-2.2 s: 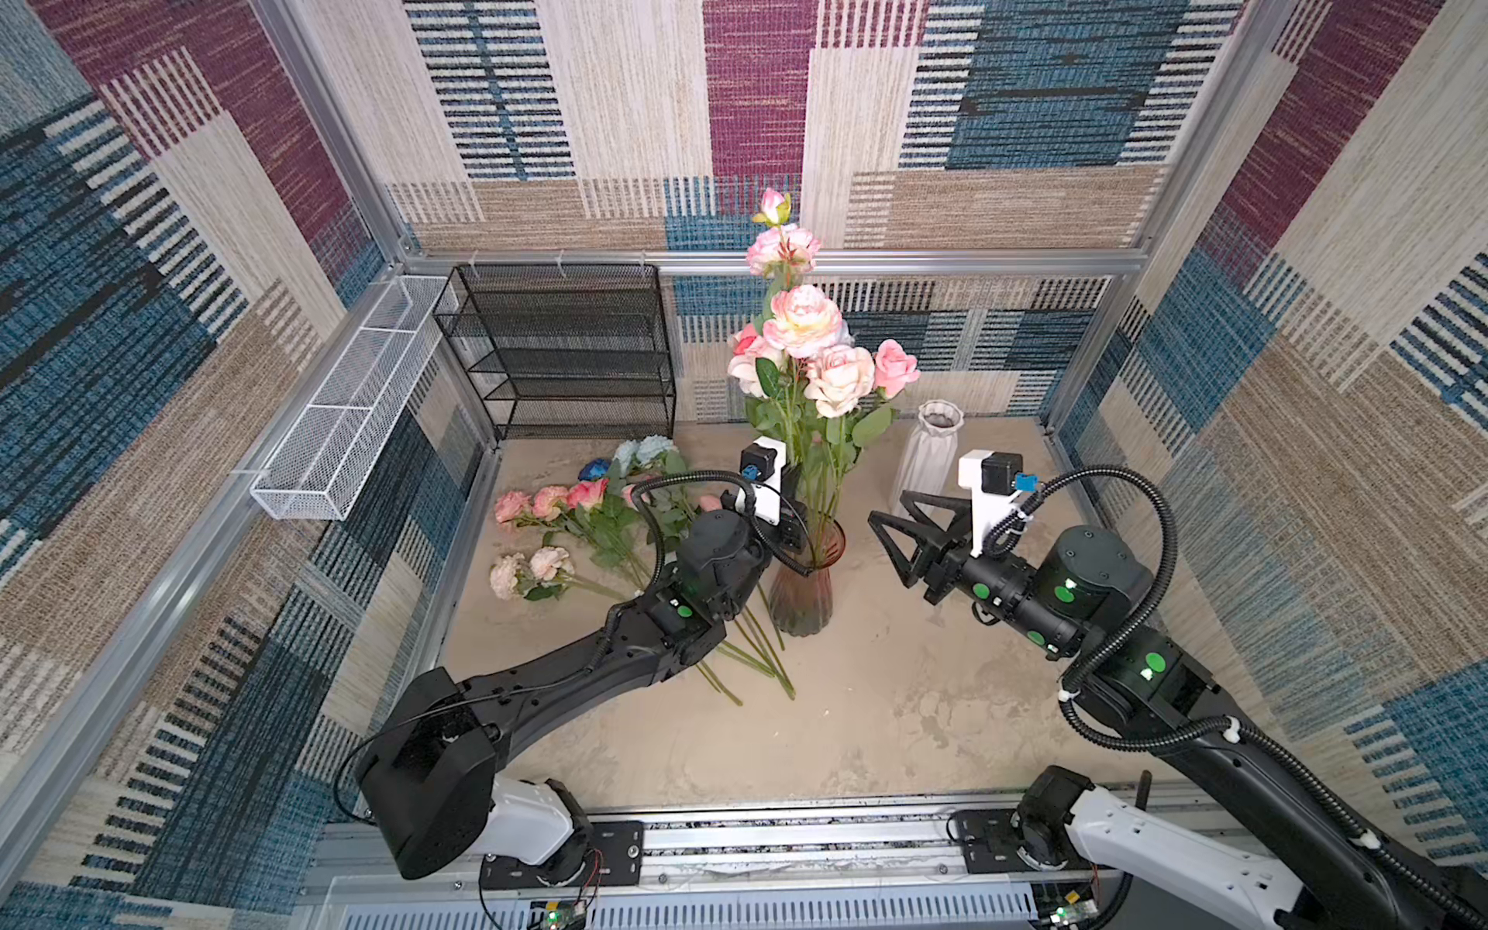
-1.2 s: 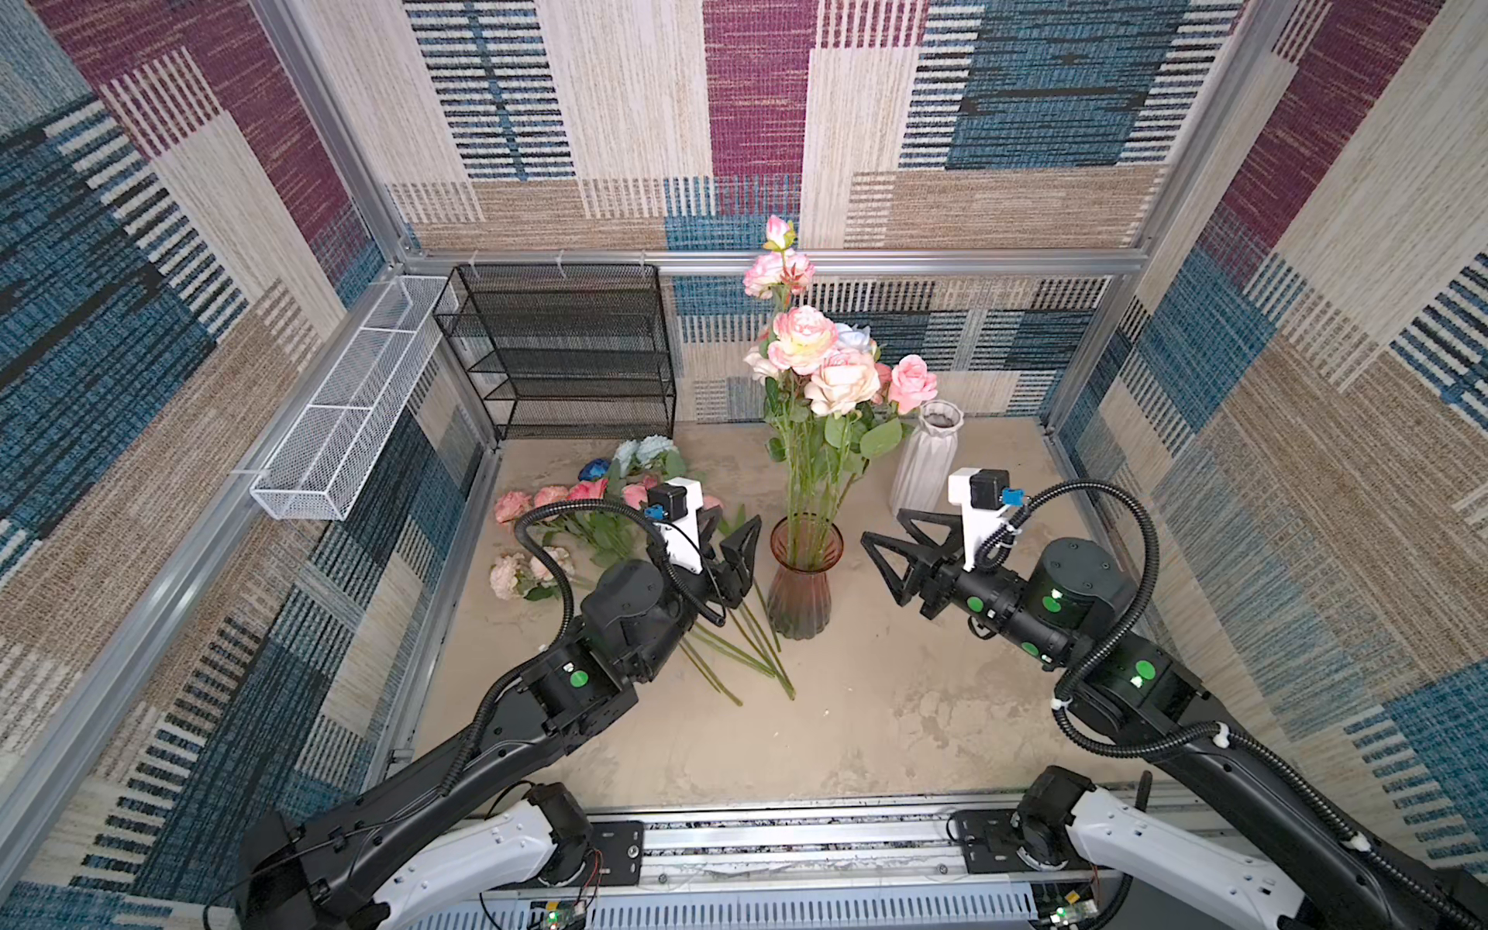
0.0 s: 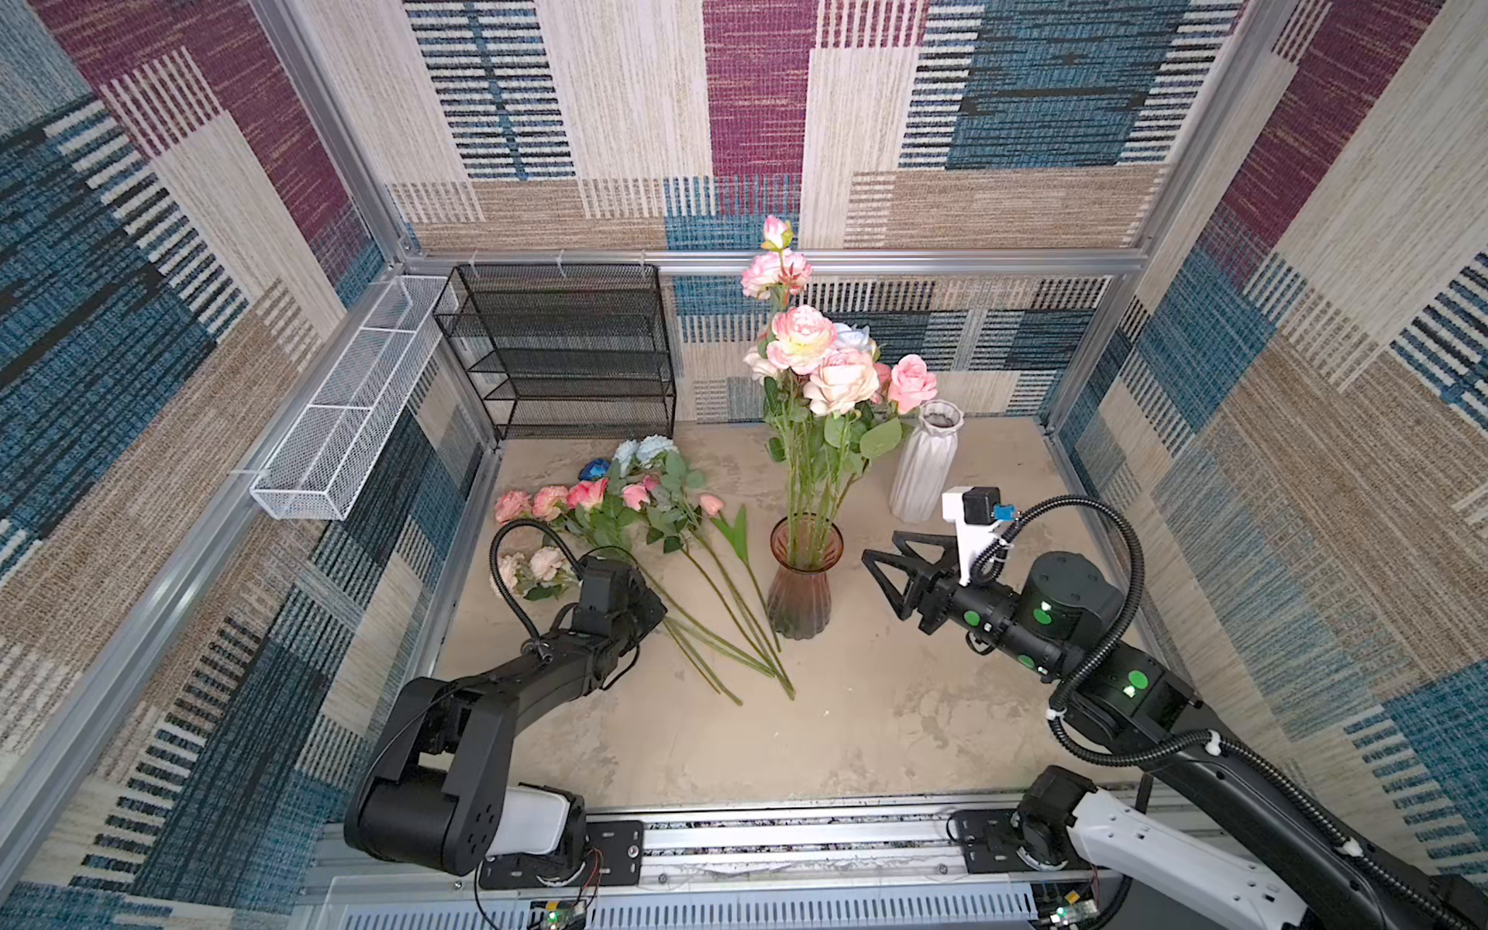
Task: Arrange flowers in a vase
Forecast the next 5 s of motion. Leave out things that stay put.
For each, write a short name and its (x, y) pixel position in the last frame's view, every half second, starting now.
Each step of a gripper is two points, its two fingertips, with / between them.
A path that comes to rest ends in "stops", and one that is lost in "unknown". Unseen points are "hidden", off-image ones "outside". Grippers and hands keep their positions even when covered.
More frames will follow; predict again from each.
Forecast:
blue rose: (644, 549) (635, 554) (625, 525) (619, 494) (620, 550) (599, 533) (567, 483) (635, 384) (741, 289) (759, 310) (744, 367)
coral pink rose: (658, 572) (656, 566) (648, 534) (649, 508) (659, 549) (673, 561) (691, 566) stops
left gripper: (653, 593)/(667, 611) (657, 599)/(664, 606) (638, 573)/(645, 580) (612, 525)/(625, 535) (620, 560)/(634, 571) (617, 568)/(624, 575) (594, 551)/(601, 558) (647, 500)/(654, 505) (732, 441)/(739, 445) (755, 446)/(771, 450) (753, 474)/(784, 477)

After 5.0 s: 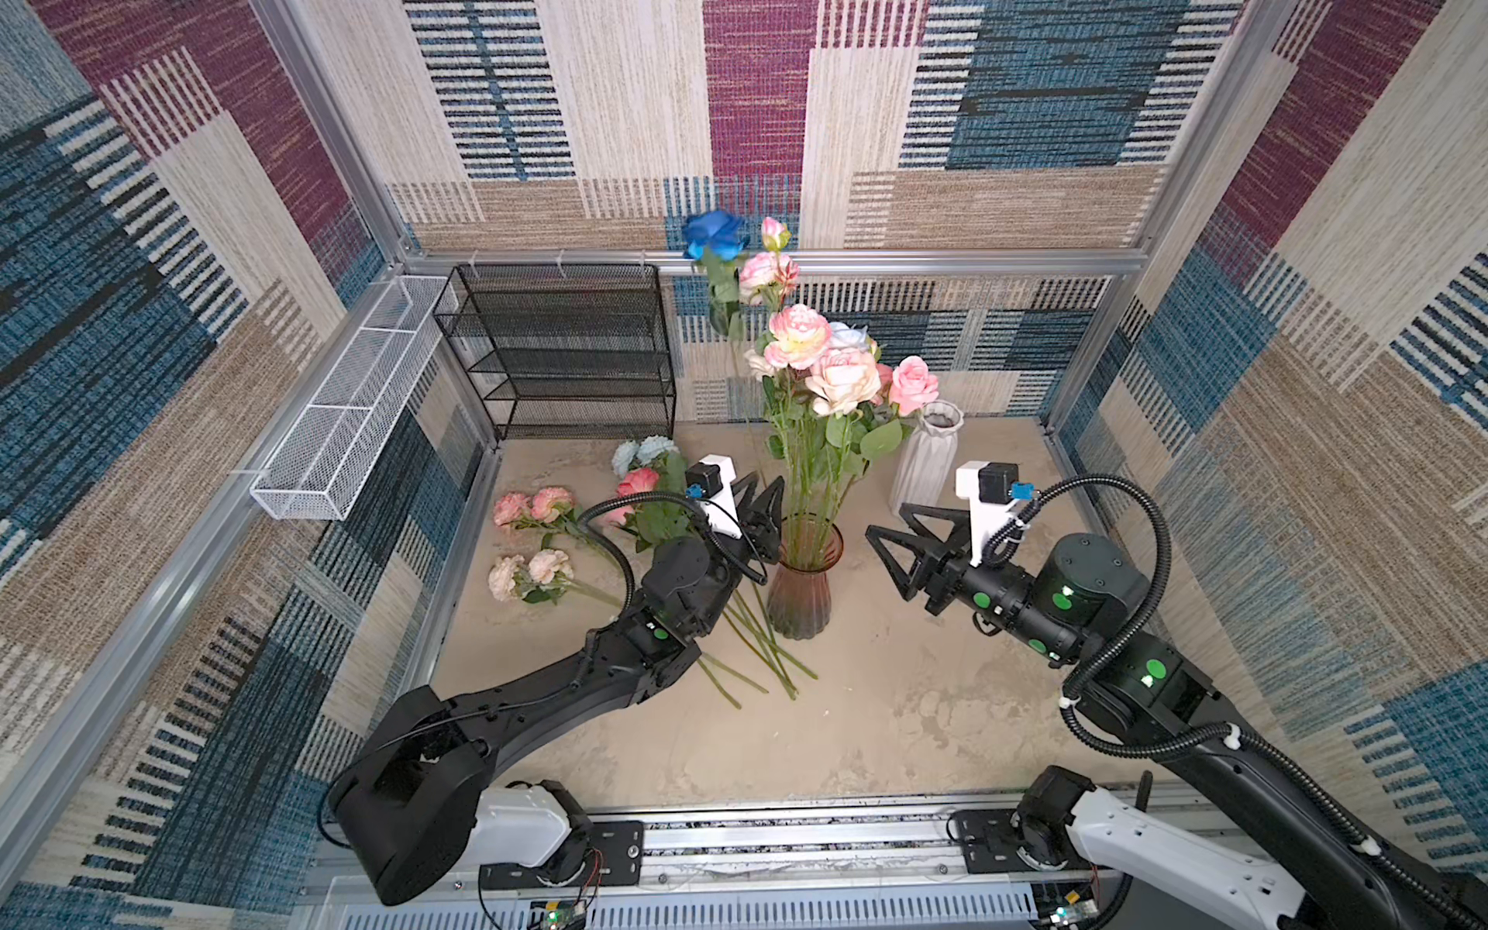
blue rose: (744, 367) (674, 456) (701, 456) (707, 456) (707, 456) (707, 456) (707, 456) (715, 452) (740, 452) (740, 473) (695, 505)
tall pink flower spray: (784, 400) (781, 405) (781, 405) (781, 405) (781, 405) (781, 405) (781, 405) (781, 405) (780, 406) (774, 413) (760, 421)
left gripper: (753, 474)/(784, 477) (721, 509)/(758, 516) (710, 514)/(734, 519) (730, 467)/(741, 473) (741, 461)/(749, 468) (743, 477)/(750, 484) (723, 472)/(731, 477) (737, 451)/(745, 458) (758, 457)/(767, 463) (753, 478)/(765, 484) (711, 511)/(737, 521)

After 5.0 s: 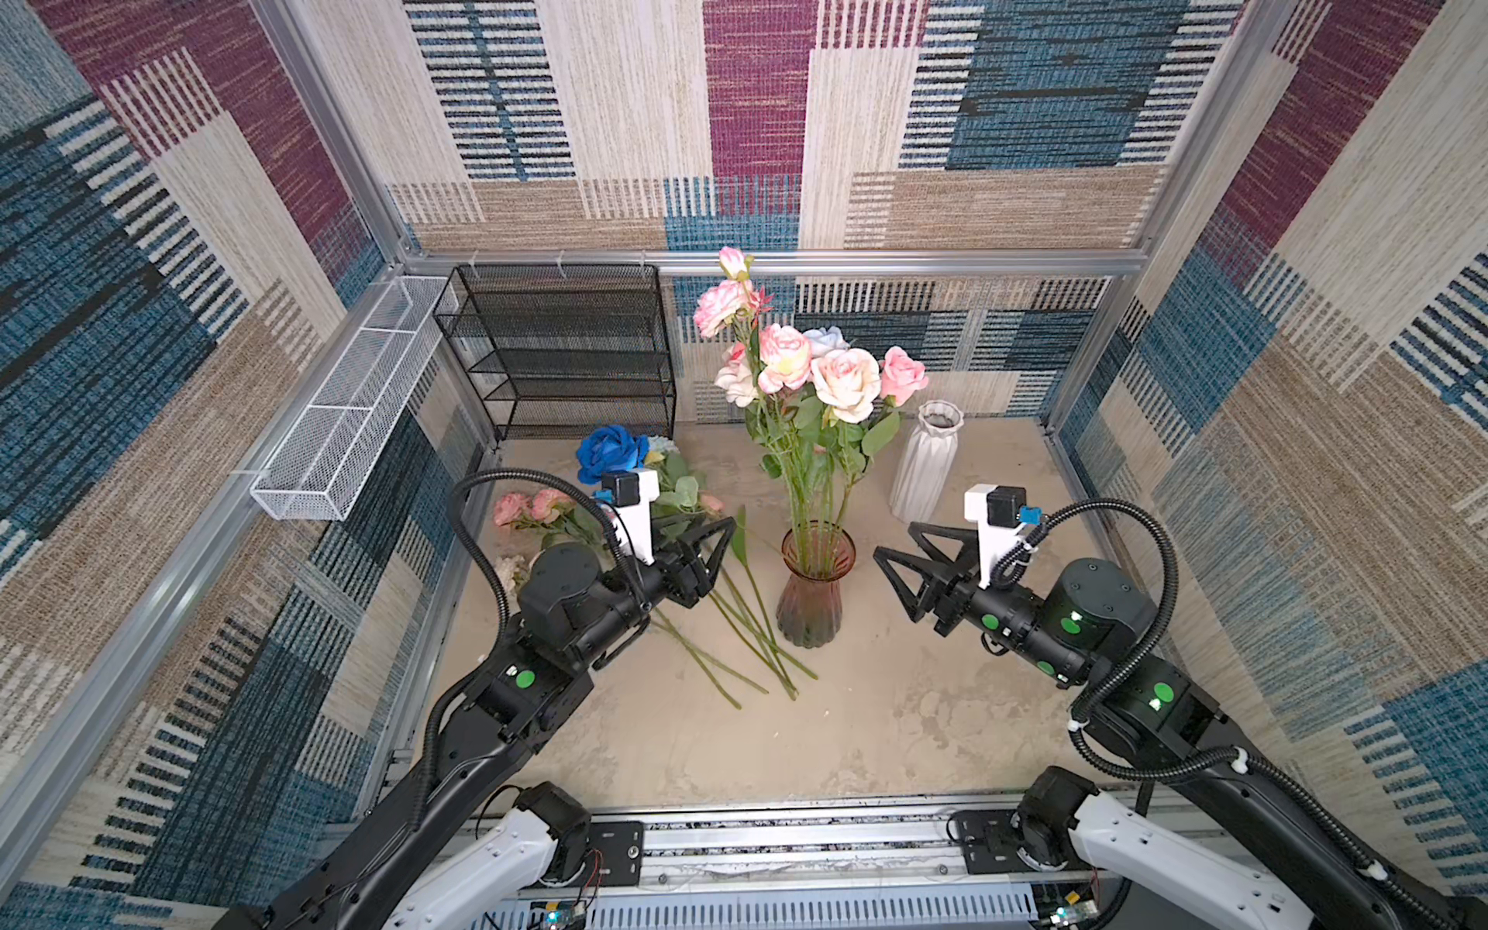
cream peony spray: (609, 609) (609, 609) (609, 609) (609, 609) (609, 609) (609, 609) (591, 591) (569, 567) (559, 522) (549, 477) (563, 470)
left gripper: (711, 511)/(737, 521) (715, 506)/(733, 514) (709, 514)/(721, 521) (664, 570)/(677, 578) (627, 596)/(641, 611) (617, 597)/(624, 610) (602, 577)/(608, 584) (587, 550)/(594, 555) (600, 535)/(607, 541) (614, 521)/(621, 528) (625, 514)/(632, 521)
right gripper: (874, 549)/(909, 523) (876, 554)/(910, 530) (877, 560)/(912, 536) (877, 567)/(913, 542) (877, 566)/(911, 541) (878, 560)/(913, 538) (879, 556)/(915, 534) (872, 556)/(908, 532) (767, 593)/(789, 553) (663, 630)/(670, 574) (623, 614)/(628, 604)

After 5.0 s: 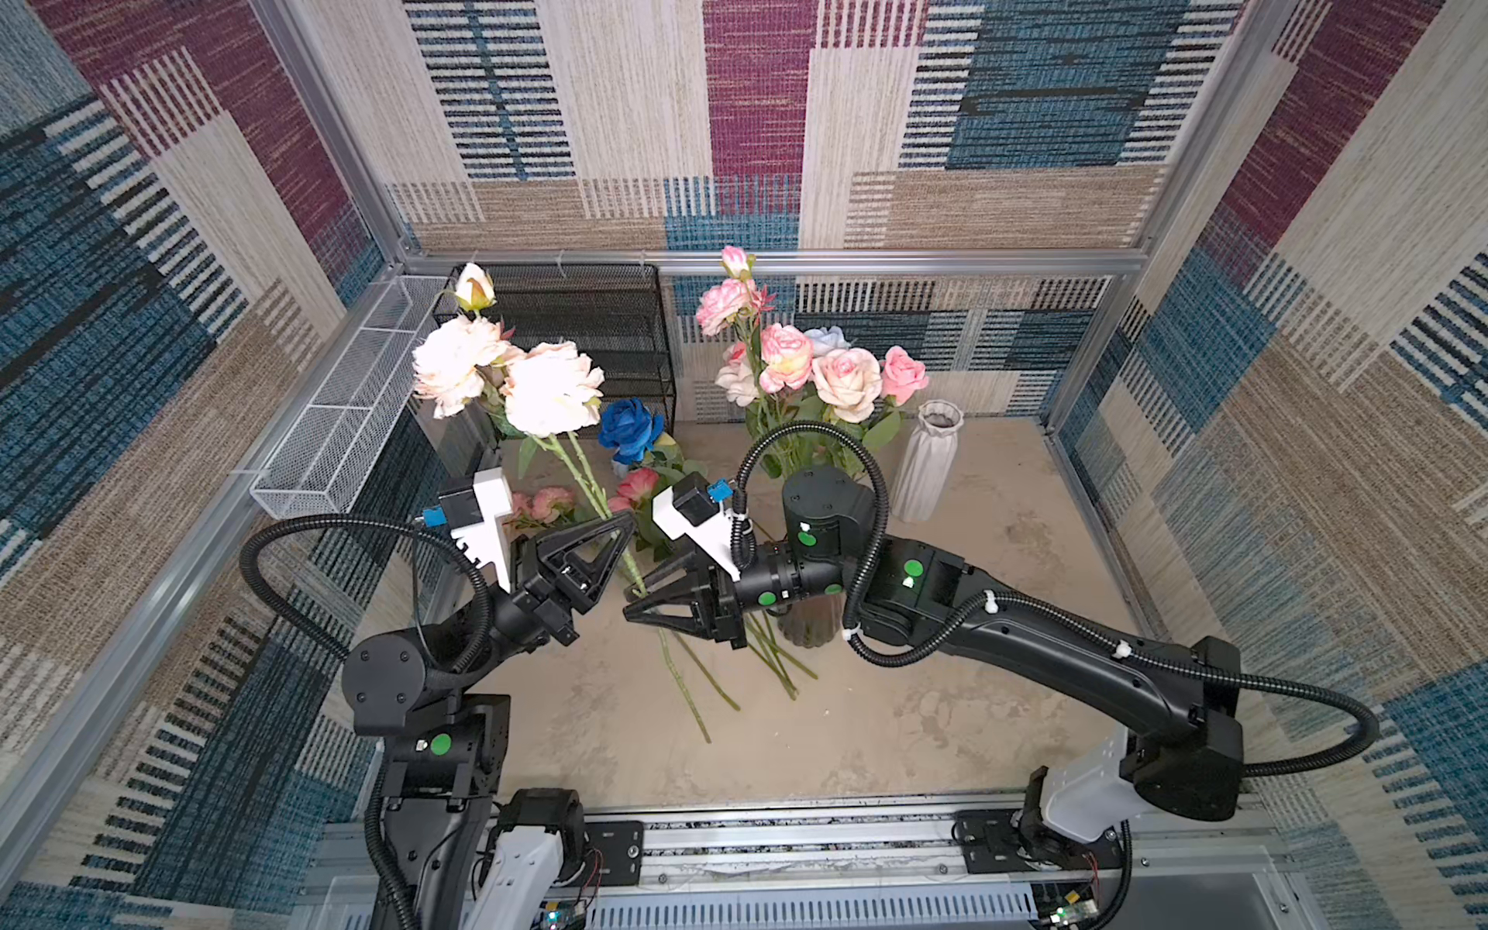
blue rose: (700, 488) (700, 488) (700, 488) (700, 488) (700, 488) (700, 488) (700, 488) (718, 481) (740, 474) (746, 467) (753, 464)
cream peony spray: (563, 470) (681, 453) (879, 330) (843, 369) (812, 451) stops
left gripper: (625, 514)/(632, 521) (609, 493)/(639, 518) (616, 509)/(644, 525) (630, 524)/(652, 533) (665, 544)/(679, 551) (714, 553)/(721, 560) (739, 516)/(746, 523) (770, 533)/(776, 541) (780, 539)/(784, 548) stops
right gripper: (623, 614)/(628, 604) (735, 584)/(737, 574) (821, 460)/(828, 453) (810, 479)/(824, 468) (814, 543)/(840, 523) (843, 564)/(862, 549) (851, 532)/(856, 525) (841, 539)/(845, 532) (836, 537)/(838, 529) stops

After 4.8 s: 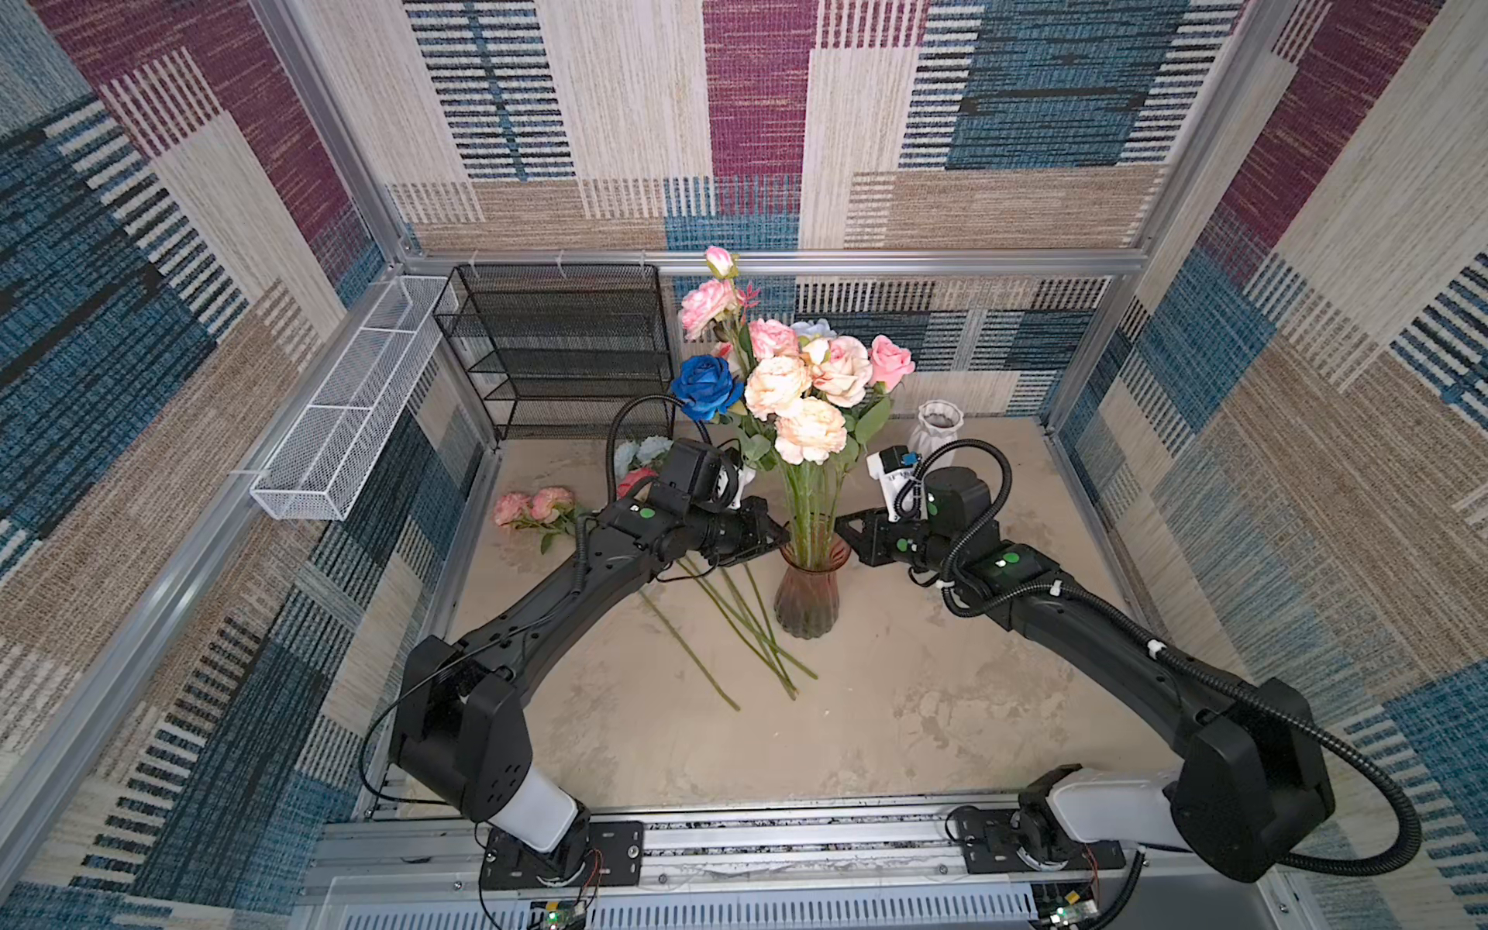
reddish glass vase: (809, 579) (816, 586) (811, 572) (800, 512) (800, 491) stops
blue rose: (749, 463) (760, 465) (751, 451) (737, 395) (724, 379) (710, 373) (711, 370) (729, 361) stops
cream peony spray: (804, 458) (818, 467) (814, 449) (798, 389) (775, 374) (750, 370) (746, 366) (783, 363) stops
tall pink flower spray: (751, 416) (772, 423) (772, 405) (762, 352) (742, 346) (718, 352) (715, 352) (748, 335) stops
bunch of pale pink roses: (825, 432) (842, 444) (837, 425) (820, 373) (797, 357) (772, 350) (772, 346) (809, 346) stops
left gripper: (784, 532)/(786, 542) (793, 537)/(795, 546) (788, 514)/(790, 523) (775, 456)/(777, 465) (767, 439)/(770, 449) stops
right gripper: (832, 525)/(835, 516) (842, 537)/(844, 528) (839, 518)/(842, 509) (824, 464)/(826, 455) (815, 457)/(817, 449) (807, 462)/(809, 455) (801, 476)/(803, 469) (804, 481)/(806, 474) (803, 482)/(806, 475) (809, 488)/(811, 481) (815, 494)/(817, 487)

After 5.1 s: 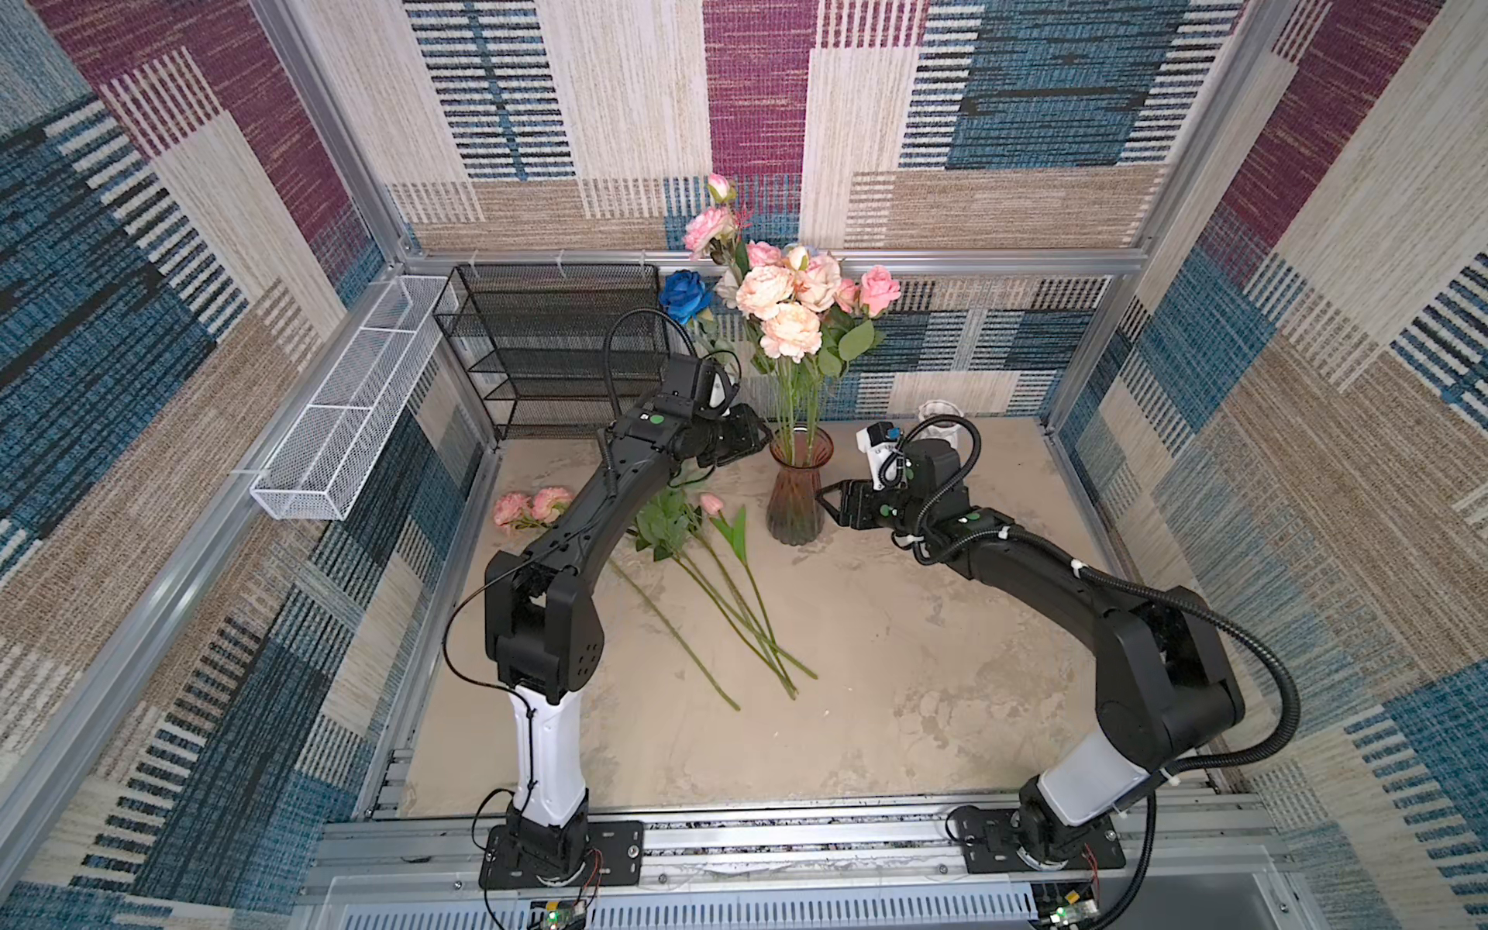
white ribbed vase: (928, 460) (928, 460) (928, 460) (928, 460) (926, 462) (916, 479) (879, 555) (833, 603) (812, 613) (805, 616) (800, 618)
left gripper: (767, 428)/(770, 437) (751, 444)/(753, 453) (735, 493)/(739, 502) (739, 521)/(744, 530) (729, 541)/(734, 550) (725, 546)/(729, 553) (717, 563)/(722, 570) (704, 585)/(709, 594) (692, 595)/(696, 605) (682, 599)/(687, 610) (674, 602)/(679, 614)
right gripper: (816, 495)/(818, 488) (837, 505)/(839, 498) (888, 472)/(895, 465) (920, 414)/(931, 401) (908, 415)/(926, 399) (910, 432)/(926, 418) (868, 511)/(884, 498) (812, 564)/(830, 549) (785, 575)/(806, 561) (771, 576)/(797, 566) (760, 577)/(790, 570)

